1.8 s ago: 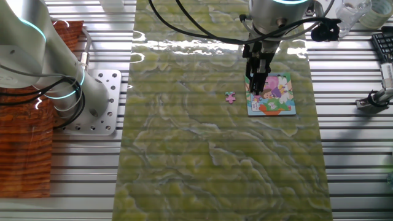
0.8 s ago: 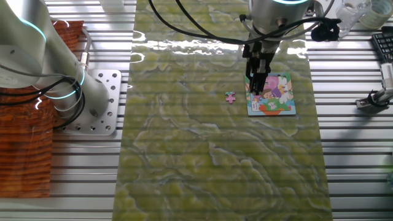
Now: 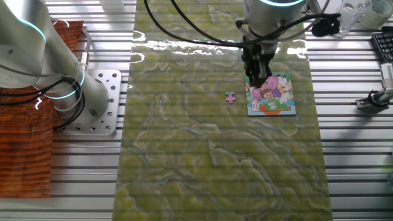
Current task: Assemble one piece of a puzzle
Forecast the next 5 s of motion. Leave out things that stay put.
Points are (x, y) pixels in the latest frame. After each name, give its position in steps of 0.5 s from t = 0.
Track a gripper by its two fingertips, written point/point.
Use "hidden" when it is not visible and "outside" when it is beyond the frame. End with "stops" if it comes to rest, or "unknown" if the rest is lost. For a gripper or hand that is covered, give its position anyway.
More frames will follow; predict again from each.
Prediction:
gripper: (248, 65)/(253, 86) (248, 75)/(250, 79) (249, 77)/(249, 77) (250, 76)/(250, 76) (250, 73)/(250, 73) (250, 74)/(250, 74) (246, 75)/(246, 75) (244, 75)/(244, 75) (242, 76)/(242, 76) (240, 78)/(240, 78) (239, 79)/(239, 79)

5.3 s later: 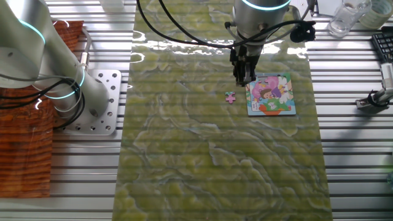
gripper: (239, 79)/(239, 81) (238, 79)/(239, 81) (238, 79)/(239, 81) (238, 79)/(239, 81) (238, 78)/(238, 81) (237, 81)/(237, 81) (236, 81)/(236, 81) (235, 81)/(236, 86) (235, 84)/(236, 89) (236, 85)/(237, 93) (235, 84)/(236, 93)

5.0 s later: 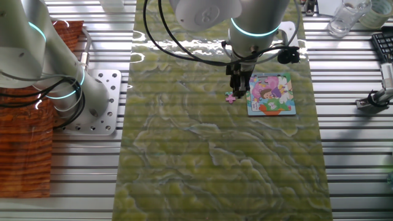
gripper: (235, 84)/(236, 93) (235, 84)/(236, 93) (235, 84)/(236, 93) (235, 85)/(236, 96) (235, 89)/(236, 95) (231, 89)/(232, 97) (230, 89)/(231, 100) (230, 90)/(231, 101) stops

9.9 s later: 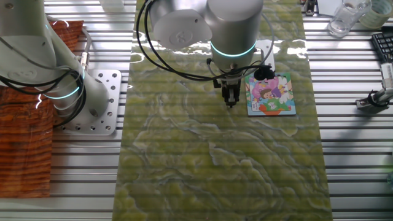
gripper: (230, 93)/(231, 103) (231, 92)/(232, 102) (231, 89)/(232, 99) (237, 88)/(238, 98) (243, 84)/(243, 94) (249, 81)/(249, 91) (252, 80)/(252, 90) (255, 79)/(255, 88) (259, 78)/(259, 87) (263, 77)/(264, 86) (263, 76)/(263, 86)

